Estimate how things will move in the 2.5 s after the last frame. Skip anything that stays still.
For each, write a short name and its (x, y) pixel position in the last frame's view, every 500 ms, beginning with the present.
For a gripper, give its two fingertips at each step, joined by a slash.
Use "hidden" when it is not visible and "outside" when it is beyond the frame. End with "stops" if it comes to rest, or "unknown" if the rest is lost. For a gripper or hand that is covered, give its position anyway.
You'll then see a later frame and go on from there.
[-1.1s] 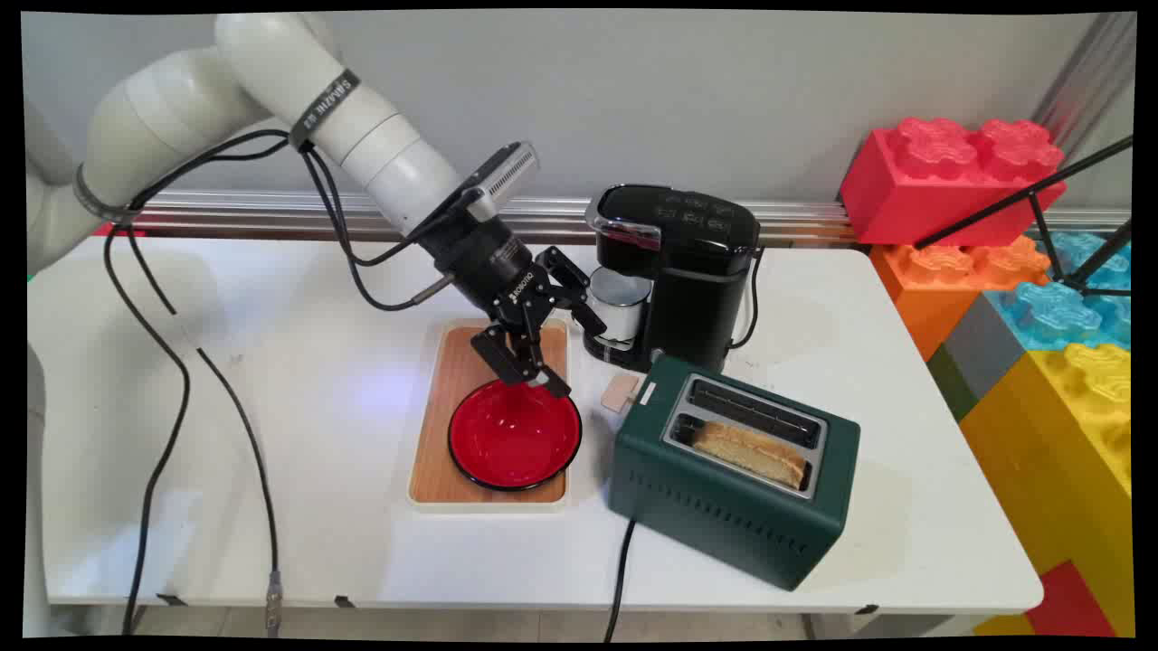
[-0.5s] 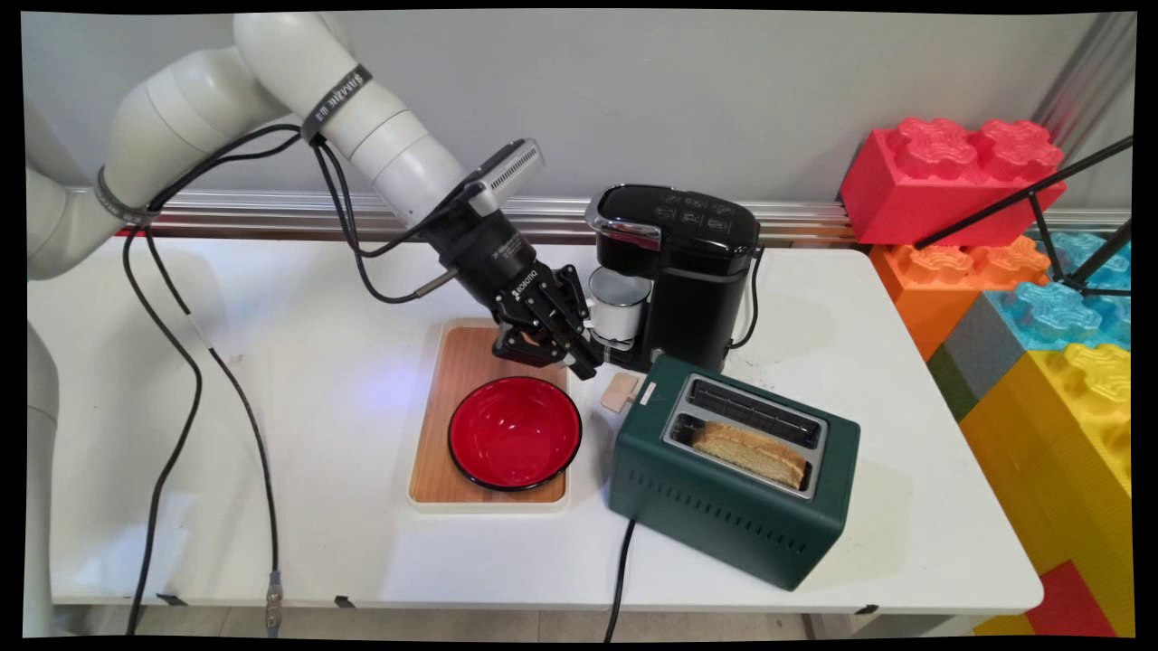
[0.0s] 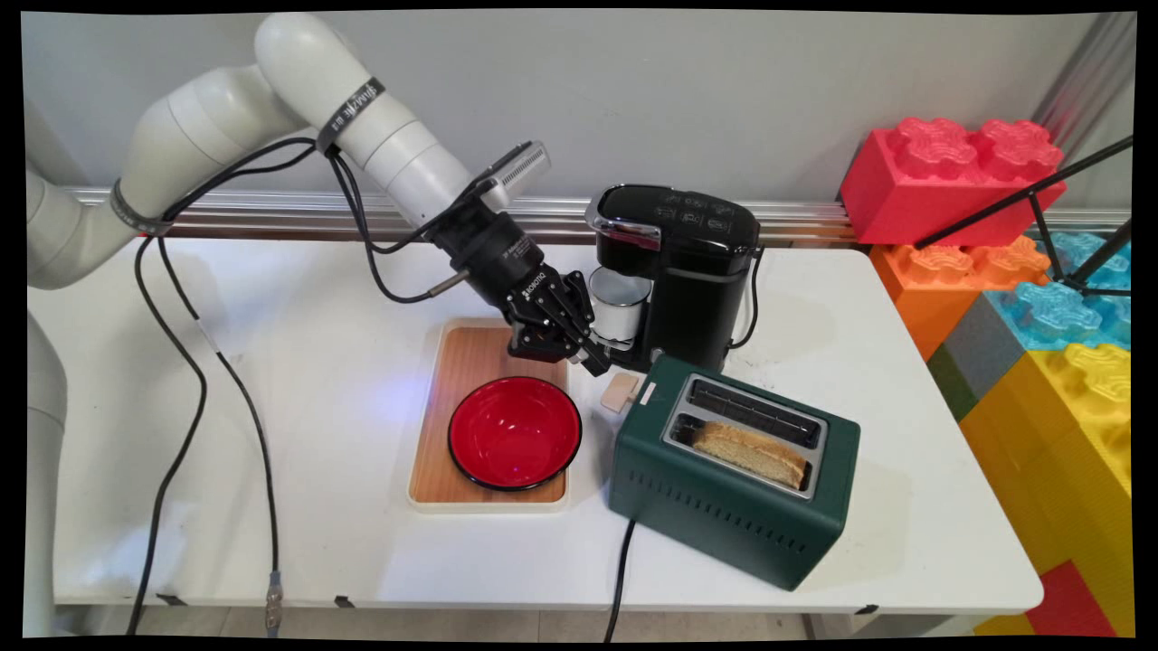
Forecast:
beige toaster lever: (621, 392) (620, 393) (619, 396) (617, 407) (615, 416) (614, 421)
black robot gripper: (599, 373)/(606, 363) (614, 379)/(621, 371) (622, 389)/(630, 380) (621, 399)/(628, 390) (621, 411)/(628, 402) (619, 417)/(626, 408)

